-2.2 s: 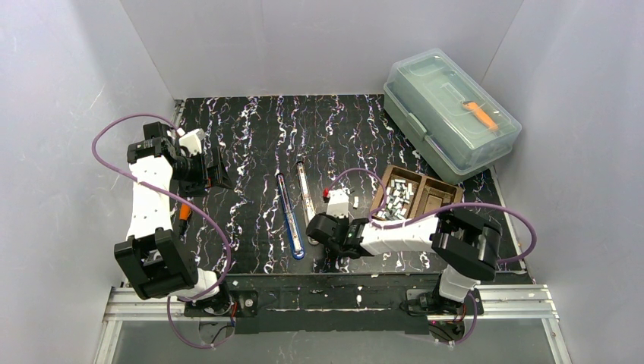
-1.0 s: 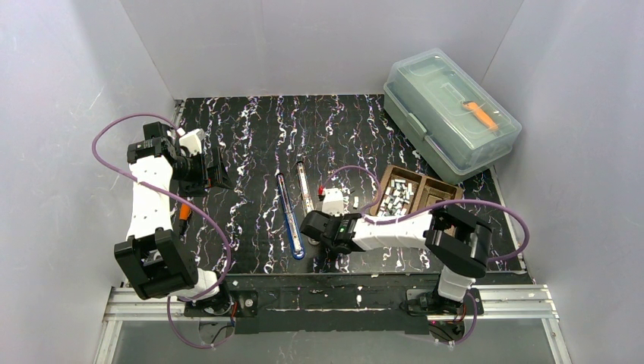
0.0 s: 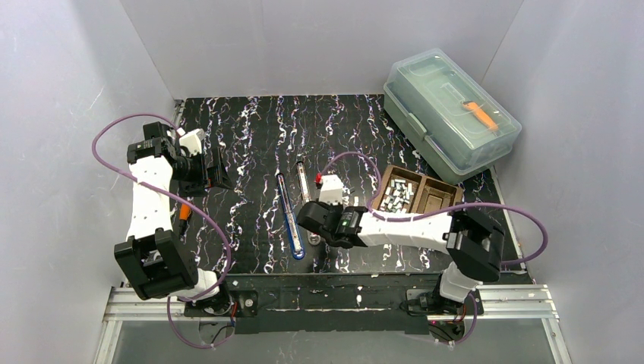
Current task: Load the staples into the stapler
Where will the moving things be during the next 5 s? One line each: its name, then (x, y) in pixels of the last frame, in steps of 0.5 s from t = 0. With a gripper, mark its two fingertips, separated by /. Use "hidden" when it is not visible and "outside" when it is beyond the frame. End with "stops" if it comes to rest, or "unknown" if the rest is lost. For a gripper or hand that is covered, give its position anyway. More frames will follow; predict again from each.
right gripper: (301, 218)/(309, 218) (293, 220)/(301, 220) (285, 223)/(293, 223) (284, 224)/(292, 224) (285, 227)/(293, 227) (286, 228)/(294, 228) stops

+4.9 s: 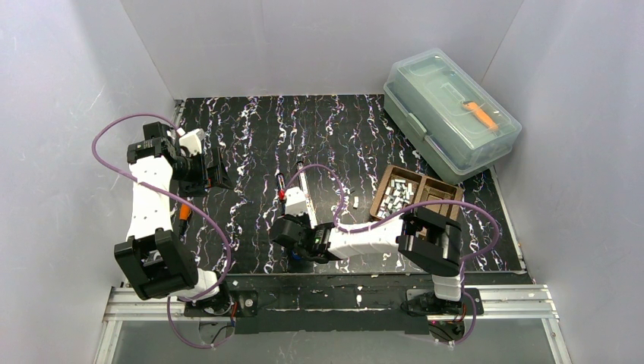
left gripper: (214, 189)/(232, 188) (214, 189)/(232, 188) (214, 189)/(232, 188) (215, 189)/(233, 187) (220, 185)/(239, 182) (242, 179)/(263, 178) (244, 179)/(263, 180) (248, 185)/(267, 183) (255, 196)/(273, 188) (264, 191)/(276, 185) (269, 189)/(278, 185)
right gripper: (288, 231)/(296, 231) (288, 231)/(296, 231) (288, 232)/(296, 232) (287, 232)/(296, 232) (282, 232)/(301, 232) (282, 240)/(303, 238) (284, 242)/(304, 240) (288, 243)/(305, 240) (292, 243)/(308, 239) stops

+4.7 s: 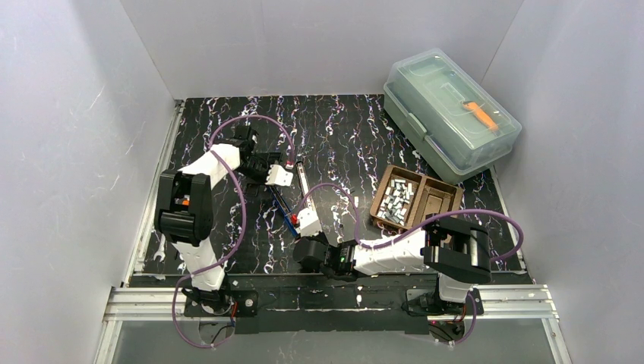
left gripper: (268, 188)/(277, 184) (271, 190)/(279, 185) (273, 192)/(281, 187) (270, 186)/(278, 181) (273, 197)/(282, 192) (271, 207)/(283, 203) (270, 215)/(286, 208) (264, 211)/(282, 203) (255, 202)/(273, 197) (255, 203)/(273, 199) (261, 210)/(278, 205)
right gripper: (294, 243)/(309, 239) (294, 243)/(309, 239) (294, 242)/(309, 238) (294, 242)/(309, 238) (290, 240)/(305, 236) (287, 240)/(302, 236) (286, 239)/(301, 235) (284, 239)/(300, 235) (281, 237)/(300, 233) (277, 235)/(300, 230) (291, 226)/(317, 221)

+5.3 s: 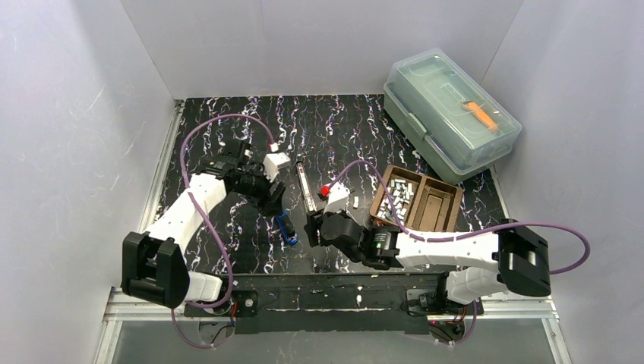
left gripper: (268, 216)/(283, 211) (275, 222)/(292, 212) (273, 215)/(292, 203) (270, 181)/(289, 176) (274, 171)/(295, 165) (285, 169)/(297, 165) (290, 173)/(300, 169) (294, 176)/(303, 172) (298, 175)/(308, 171) (296, 185)/(309, 183) (290, 191)/(306, 189)
right gripper: (309, 218)/(335, 215) (311, 223)/(334, 220) (309, 226)/(328, 223) (307, 225)/(324, 222) (307, 225)/(324, 222) (313, 227)/(329, 223) (314, 228)/(330, 224) (315, 228)/(331, 224) (313, 226)/(329, 222) (307, 223)/(324, 220) (305, 220)/(324, 217)

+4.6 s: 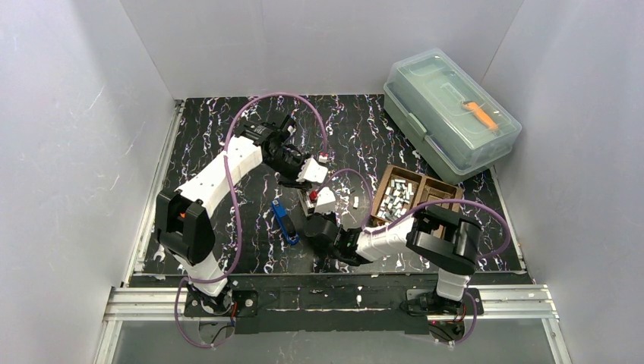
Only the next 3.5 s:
left gripper: (295, 188)/(309, 186) (289, 192)/(305, 190) (273, 181)/(291, 179) (245, 177)/(263, 175) (231, 188)/(249, 187) (235, 200)/(251, 199) (236, 203)/(252, 202) (236, 206)/(252, 205)
right gripper: (306, 222)/(323, 219) (305, 219)/(324, 216) (303, 213)/(330, 210) (334, 185)/(371, 186) (390, 169)/(431, 176) (438, 184)/(480, 196) (425, 178)/(465, 185) (418, 179)/(459, 181)

